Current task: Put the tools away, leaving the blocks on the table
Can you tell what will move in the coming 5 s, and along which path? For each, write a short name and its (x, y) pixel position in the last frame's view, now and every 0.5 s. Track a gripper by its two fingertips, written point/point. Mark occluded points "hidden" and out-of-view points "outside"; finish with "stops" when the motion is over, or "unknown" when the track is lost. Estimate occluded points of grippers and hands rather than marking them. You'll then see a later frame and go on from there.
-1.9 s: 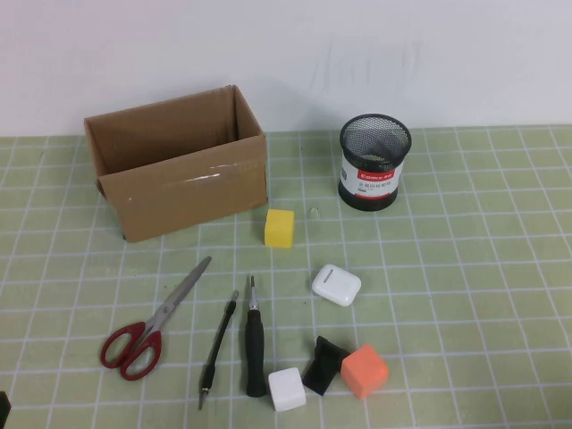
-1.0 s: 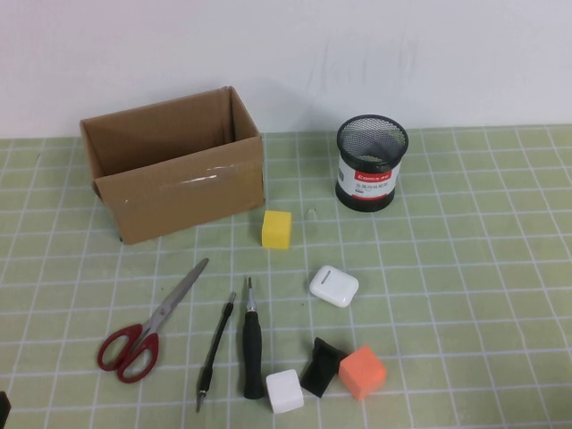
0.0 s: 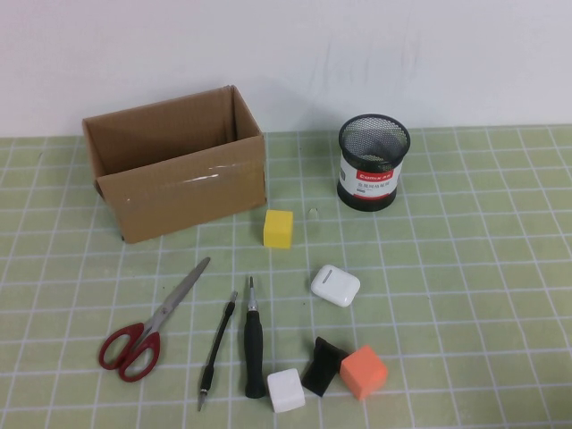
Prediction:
red-handled scissors: (152, 324) (152, 324) (152, 324) (152, 324) (152, 324) (152, 324) (152, 324) (152, 324) (151, 323) (149, 317) (146, 307)
robot's left gripper: outside outside outside outside (71, 285)/(71, 285) (157, 290)/(165, 293) (159, 298)/(177, 306) (161, 306)/(178, 314) (165, 308)/(171, 311) (163, 308)/(169, 311) (160, 290)/(166, 293)

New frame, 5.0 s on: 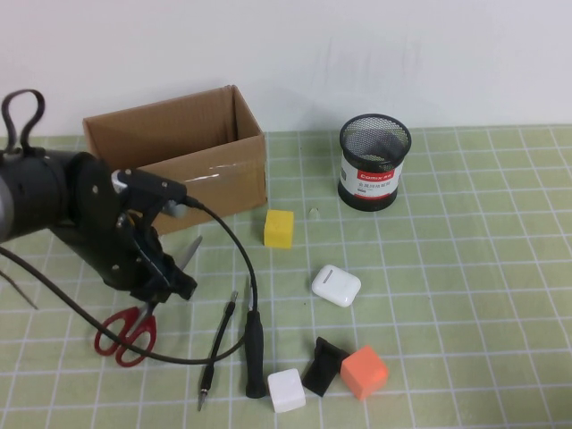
red-handled scissors: (146, 307) (148, 198) (146, 73) (172, 137) hidden hidden hidden hidden hidden hidden hidden
robot's left gripper: (160, 290)/(166, 293) (158, 181)/(165, 185) (150, 51)/(158, 57) (166, 79)/(177, 91) (144, 63)/(165, 80) (175, 222)/(189, 228) (207, 306)/(221, 309) (215, 304)/(229, 306) (224, 298)/(238, 300) (227, 304)/(238, 306) (232, 302)/(234, 303)

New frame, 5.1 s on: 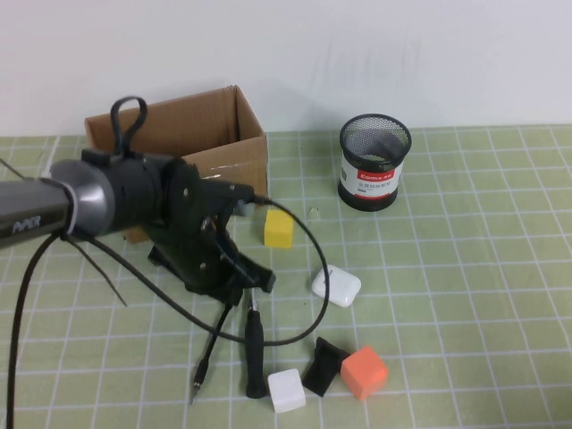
thin black flexible driver shaft: (213, 341) (238, 245) (328, 79) (351, 100) (360, 120) (365, 132) (374, 141) (382, 149) stops
black-handled screwdriver: (255, 341) (255, 341) (255, 341) (255, 341) (255, 341) (255, 341) (255, 341) (255, 341) (255, 341) (255, 341) (266, 316)
robot's left gripper: (234, 297)/(236, 298) (259, 202)/(261, 203) (346, 19)/(349, 20) (373, 25)/(376, 26) (374, 49)/(379, 50) (369, 56)/(385, 61) (314, 14)/(315, 15) (215, 139)/(215, 139) (217, 243)/(218, 243) (241, 297)/(247, 296) (234, 327)/(261, 326)

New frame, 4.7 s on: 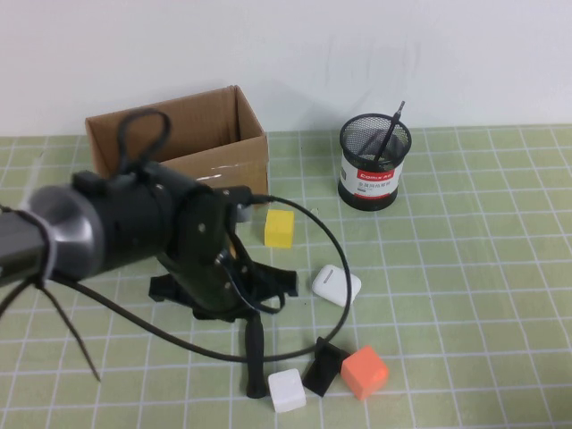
black-handled screwdriver: (255, 341) (274, 298) (293, 256) (312, 213) (393, 52) (374, 95) (386, 149) stops
robot's left gripper: (238, 314)/(252, 313) (235, 328)/(267, 325) (248, 331)/(263, 332) (306, 212)/(321, 215) (396, 31)/(412, 35) (374, 69)/(396, 76) (370, 15)/(384, 19) outside (94, 110)/(94, 110) (104, 174)/(104, 174) (129, 154)/(130, 154)

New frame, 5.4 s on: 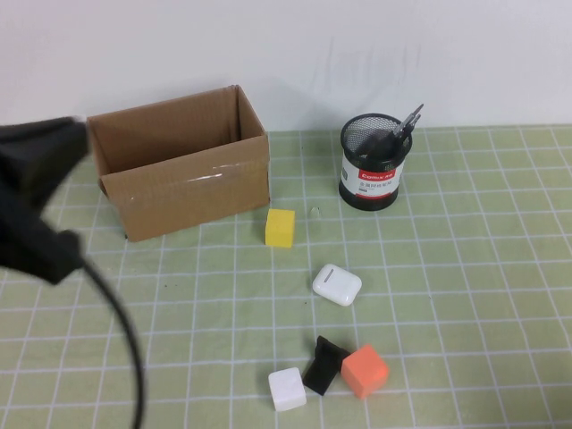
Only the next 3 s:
robot's left gripper: (78, 138)/(78, 138) outside outside stops

